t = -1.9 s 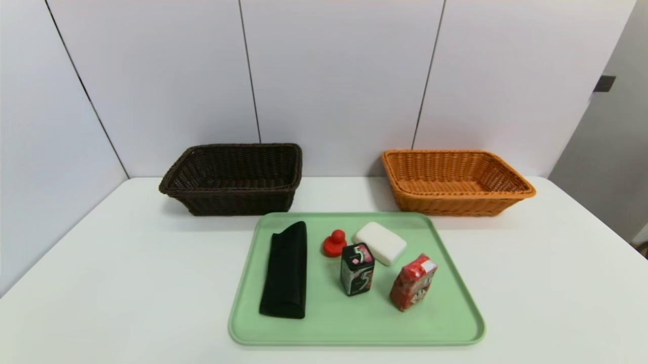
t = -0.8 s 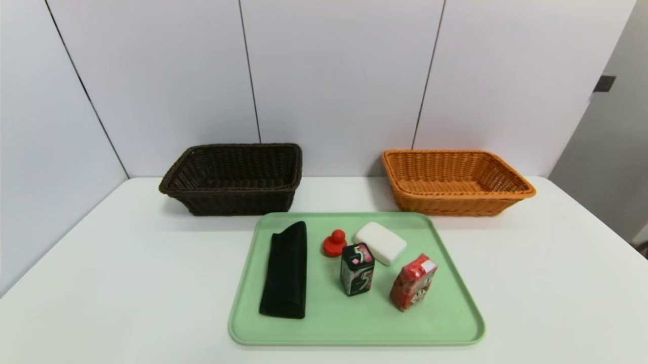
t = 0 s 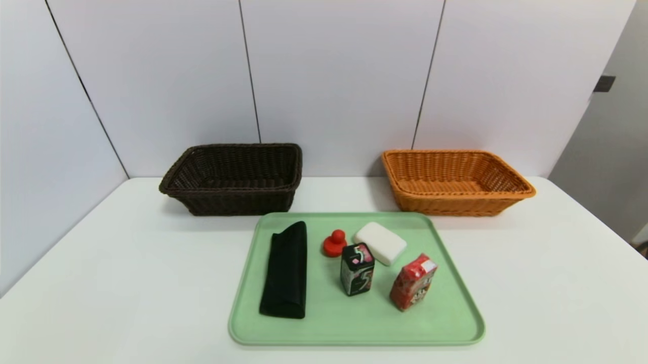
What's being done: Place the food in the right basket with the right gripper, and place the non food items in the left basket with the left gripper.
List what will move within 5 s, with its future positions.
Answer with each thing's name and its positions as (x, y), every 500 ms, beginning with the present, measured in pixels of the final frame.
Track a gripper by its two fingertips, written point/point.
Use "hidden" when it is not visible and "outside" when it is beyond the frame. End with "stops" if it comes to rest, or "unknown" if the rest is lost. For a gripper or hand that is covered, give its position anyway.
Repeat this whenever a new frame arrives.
black glasses case: (286, 271) (286, 271) (286, 271) (286, 271) (286, 271) (286, 271) (286, 271) (286, 271) (286, 271) (282, 265) (278, 258)
robot's left gripper: outside outside (5, 273)/(68, 278) (92, 232)/(146, 236) (169, 218)/(224, 219) (228, 226)/(286, 225) (258, 233)/(313, 235) (266, 244)/(318, 249) (264, 254)/(315, 259) (266, 261)/(312, 266) (278, 261)/(297, 263)
robot's right gripper: outside outside outside (580, 199)/(633, 193) (531, 200)/(575, 192) (520, 203)/(563, 196) (515, 206)/(557, 200) (514, 210)/(557, 204) stops

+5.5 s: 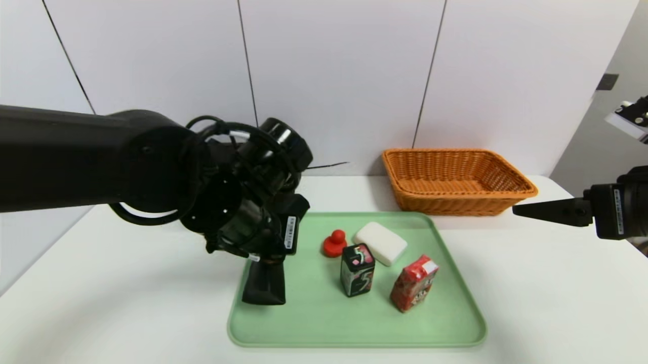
black glasses case: (273, 251) (241, 187) (207, 134) (209, 134) (218, 143) (230, 159) (234, 170) (237, 180) stops
robot's left gripper: (264, 240)/(279, 241) (229, 174)/(245, 175) (198, 126)/(211, 130) (205, 126)/(215, 133) (217, 134)/(223, 143) (227, 149)/(232, 156) (227, 147)/(239, 164) (216, 126)/(241, 149) (198, 111)/(238, 129) (228, 161)/(281, 160) (274, 189)/(332, 190)
robot's right gripper: (518, 212)/(561, 206) (519, 212)/(562, 205) (523, 210)/(566, 204) (527, 210)/(570, 203) (531, 217)/(575, 210) (534, 222)/(579, 215) (538, 225)/(584, 217) (541, 226)/(587, 221) (548, 225)/(594, 222) (552, 233)/(598, 230) (552, 238)/(599, 235)

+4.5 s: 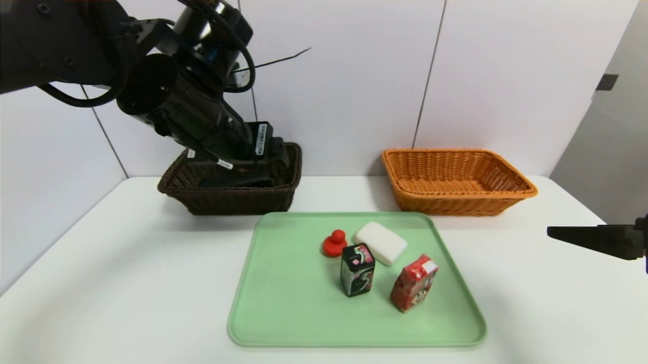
black and pink gum box: (356, 269) (356, 269) (356, 269) (356, 270) (355, 277) (355, 298) (349, 309) (342, 310) stops
robot's left gripper: (231, 163)/(285, 162) (277, 191)/(334, 192) (303, 212)/(357, 219) (310, 224)/(360, 232) (310, 233)/(358, 241) (308, 235)/(356, 243) (308, 224)/(357, 232) (308, 224)/(357, 231) (308, 239)/(355, 247) (317, 245)/(340, 249) (317, 237)/(335, 240)
robot's right gripper: (552, 234)/(598, 231) (552, 238)/(599, 235) (554, 249)/(602, 245) (556, 257)/(604, 253) (559, 260)/(608, 257) (560, 263)/(609, 259) (558, 253)/(605, 250) stops

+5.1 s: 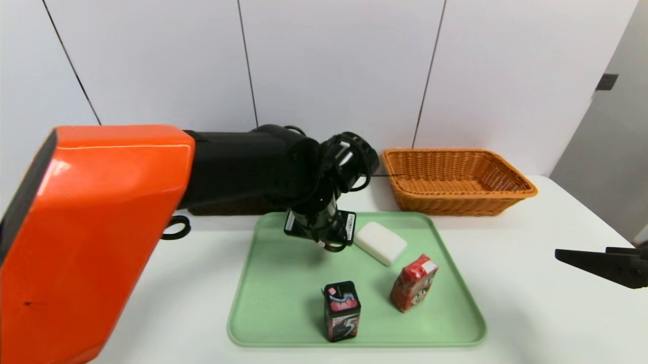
small red toy duck: (328, 232) hidden (251, 158) hidden hidden hidden (266, 188) stops
robot's left gripper: (316, 233)/(335, 236) (299, 185)/(320, 189) (247, 155)/(265, 157) (254, 170)/(269, 172) (249, 179)/(270, 182) (238, 167)/(272, 171) (211, 141)/(255, 141) (195, 154)/(251, 147) (166, 202)/(231, 196) (130, 221)/(202, 216) (121, 223)/(194, 218)
robot's right gripper: (559, 256)/(608, 253) (559, 256)/(607, 253) (560, 262)/(608, 258) (559, 267)/(607, 262) (559, 269)/(607, 264) (560, 271)/(608, 266) (561, 270)/(610, 266) (561, 269)/(610, 264) (551, 251)/(596, 243) (494, 230)/(529, 209) (411, 224)/(447, 196)

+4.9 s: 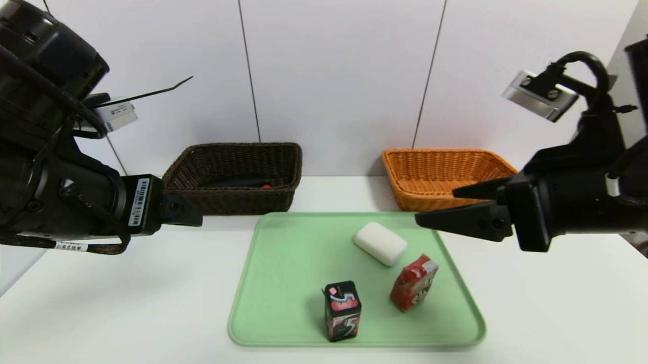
black and pink gum box: (342, 310) (342, 310) (342, 310) (342, 310) (342, 310) (338, 310) (334, 310) (350, 248) (369, 176) (426, 146) (449, 153)
robot's left gripper: (123, 224)/(196, 218) (102, 231)/(178, 227) (92, 235)/(169, 231) (91, 238)/(168, 234) (92, 244)/(168, 240) (92, 247)/(168, 243) (92, 249)/(168, 245) (91, 249)/(168, 246) (92, 248)/(169, 245) (103, 238)/(177, 234) (106, 238)/(180, 235)
robot's right gripper: (422, 221)/(458, 195) (344, 266)/(388, 226) (312, 291)/(365, 254) (315, 317)/(371, 281) (313, 335)/(368, 296) (322, 331)/(359, 303) (329, 325)/(350, 309) (320, 285)/(342, 272) (362, 185)/(385, 182) (437, 132)/(458, 133) (453, 154)/(471, 156)

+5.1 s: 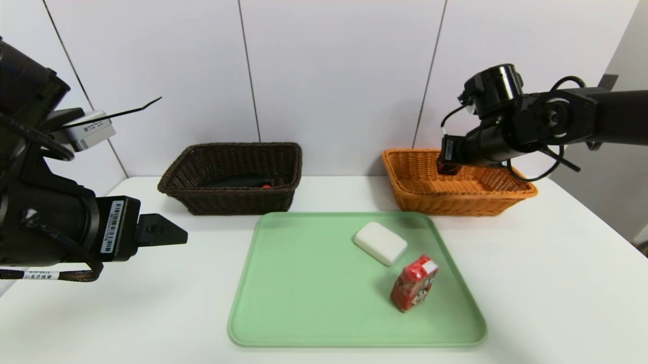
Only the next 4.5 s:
black and pink gum box: (450, 159) (440, 167) stops
robot's left gripper: (108, 239)/(182, 235) (110, 239)/(184, 236) (112, 239)/(185, 235) (112, 238)/(185, 234) (143, 209)/(211, 202) (220, 184)/(282, 180) (290, 182)/(348, 186) (325, 187)/(377, 206) (340, 182)/(383, 206) (351, 181)/(376, 213)
robot's right gripper: (449, 159)/(467, 161) (439, 169)/(455, 169) (429, 173)/(459, 175) (435, 157)/(474, 160) (487, 139)/(543, 146) (540, 172)/(610, 183) (559, 180)/(632, 197) (562, 191)/(636, 210) (559, 202)/(633, 221) (557, 210)/(630, 228)

